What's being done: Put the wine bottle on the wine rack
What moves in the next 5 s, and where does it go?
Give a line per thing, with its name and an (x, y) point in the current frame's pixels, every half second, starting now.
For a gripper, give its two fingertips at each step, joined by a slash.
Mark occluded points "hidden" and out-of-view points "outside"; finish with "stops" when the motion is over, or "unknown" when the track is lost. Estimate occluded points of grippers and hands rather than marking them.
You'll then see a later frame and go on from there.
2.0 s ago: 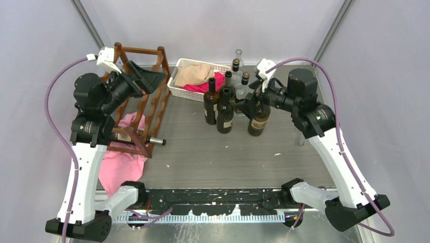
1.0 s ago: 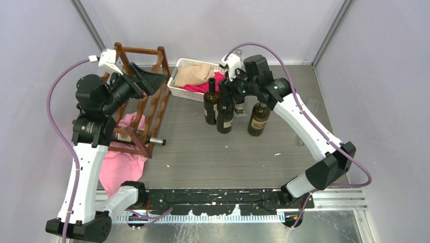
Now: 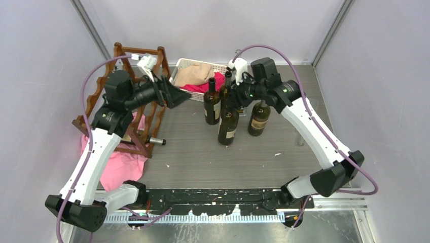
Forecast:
dark wine bottle with cream label: (229, 124) (223, 126) (221, 123) (217, 123) (213, 133) (210, 141) (211, 143) (217, 145) (222, 147) (226, 149) (220, 142)
robot's left gripper: (180, 89)/(191, 94) (206, 118)/(213, 134) (210, 124)/(217, 141) (213, 128)/(218, 141) (206, 142)/(208, 156) (205, 145)/(205, 160) (204, 147)/(204, 162) (204, 147)/(203, 162) (206, 137)/(205, 158) (192, 95)/(203, 112) (150, 85)/(170, 90)
robot's right gripper: (227, 104)/(232, 99) (225, 106)/(230, 102) (228, 96)/(233, 94) (232, 97)/(238, 94) (242, 111)/(247, 88) (237, 138)/(230, 113) (237, 136)/(232, 126) (237, 136)/(233, 128) (243, 143)/(242, 135) (242, 149)/(243, 141) (236, 144)/(238, 137)

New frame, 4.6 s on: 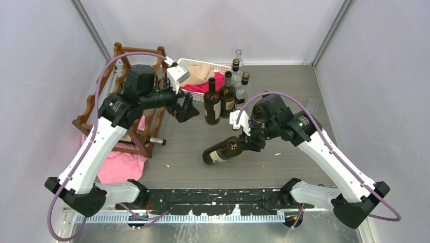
dark wine bottle with cream label: (226, 149) (219, 140) (213, 134) (213, 133) (214, 133) (212, 132) (211, 131) (197, 130) (182, 129) (172, 129) (168, 130)
robot's left gripper: (186, 95)/(199, 111) (147, 83)/(167, 88) (141, 83)/(157, 86) (151, 84)/(154, 85) (152, 84)/(155, 85) (152, 88)/(155, 89) (152, 92)/(155, 93) stops
robot's right gripper: (241, 148)/(242, 140) (235, 142)/(237, 135) (230, 136)/(233, 130) (230, 136)/(232, 129) (231, 136)/(234, 129) (231, 135)/(234, 129) (227, 134)/(230, 127) (211, 134)/(213, 127) (195, 132)/(198, 125) (186, 133)/(189, 127) (183, 133)/(186, 127)

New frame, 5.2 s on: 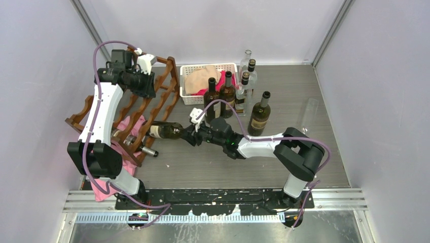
dark wine bottle with cream label: (167, 130) (159, 132) (150, 128) (146, 126) (143, 125) (142, 125) (142, 125) (142, 125) (142, 125) (141, 125) (138, 124)
robot's left gripper: (153, 94)/(156, 95) (153, 94)/(156, 95) (154, 94)/(157, 95) (154, 94)/(157, 95) (148, 92)/(165, 95) (132, 89)/(153, 91) (124, 110)/(144, 111) (123, 111)/(141, 114) (125, 114)/(142, 118) (133, 114)/(146, 118) (134, 115)/(146, 119)
robot's right gripper: (181, 135)/(184, 130) (176, 143)/(179, 137) (169, 141)/(172, 135) (160, 138)/(164, 131) (166, 150)/(172, 131) (171, 142)/(176, 123) (169, 142)/(174, 129) (170, 143)/(174, 135) (170, 142)/(173, 136) stops

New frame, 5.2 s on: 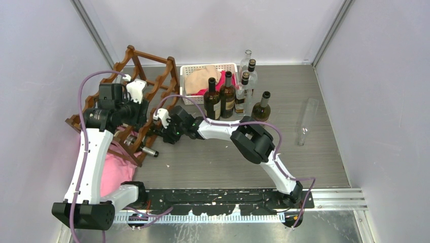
robot's left gripper: (134, 115)/(146, 119) (134, 115)/(146, 120) (132, 112)/(146, 117) (128, 107)/(147, 112) (123, 100)/(147, 102) (134, 94)/(154, 91) (155, 82)/(168, 79) (178, 84)/(194, 89) (181, 88)/(196, 92) (189, 90)/(202, 97) (193, 91)/(206, 103)
robot's right gripper: (165, 141)/(168, 135) (164, 141)/(167, 135) (162, 141)/(165, 136) (159, 145)/(166, 131) (169, 148)/(175, 132) (181, 150)/(181, 131) (208, 129)/(206, 104) (219, 105)/(229, 81) (239, 86)/(257, 70) (248, 97)/(267, 84) (246, 104)/(263, 88)

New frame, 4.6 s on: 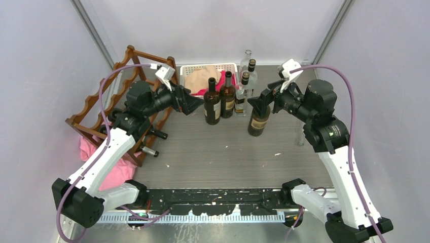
dark wine bottle with cream label: (212, 105) (212, 105) (212, 105) (212, 105) (212, 105) (211, 105) (210, 104) (214, 112) (219, 122) (222, 126) (222, 126)
robot's left gripper: (191, 91)/(204, 100) (193, 91)/(206, 103) (188, 91)/(202, 102) (187, 92)/(201, 105) (186, 91)/(200, 105) (186, 92)/(200, 105) (185, 98)/(199, 111) (185, 105)/(198, 118) (197, 107)/(207, 120) (215, 120)/(219, 133) (221, 122)/(225, 137)
robot's right gripper: (249, 99)/(267, 85) (243, 107)/(257, 88) (223, 102)/(229, 81) (214, 91)/(220, 74) (209, 85)/(215, 71) (206, 89)/(211, 75) (205, 90)/(207, 83) (205, 93)/(208, 88) (220, 96)/(224, 91) (225, 94)/(229, 90) (226, 92)/(230, 89)

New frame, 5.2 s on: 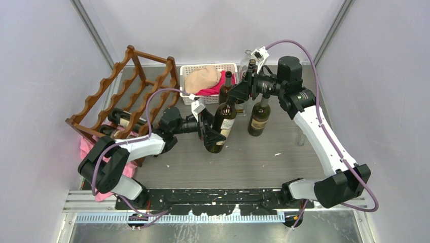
dark wine bottle with cream label: (222, 126) (220, 126) (212, 139) (210, 147) (217, 151) stops
robot's left gripper: (222, 123)/(226, 137) (220, 126)/(223, 138) (209, 139)/(210, 153) (209, 145)/(208, 160) (213, 149)/(213, 163) stops
robot's right gripper: (227, 93)/(231, 90) (229, 94)/(232, 91) (235, 111)/(243, 95) (243, 135)/(244, 111) (243, 151)/(237, 127) (240, 156)/(236, 133) (236, 157)/(232, 135) (242, 155)/(239, 133) (242, 151)/(240, 137) (242, 151)/(240, 139) (242, 151)/(241, 143)

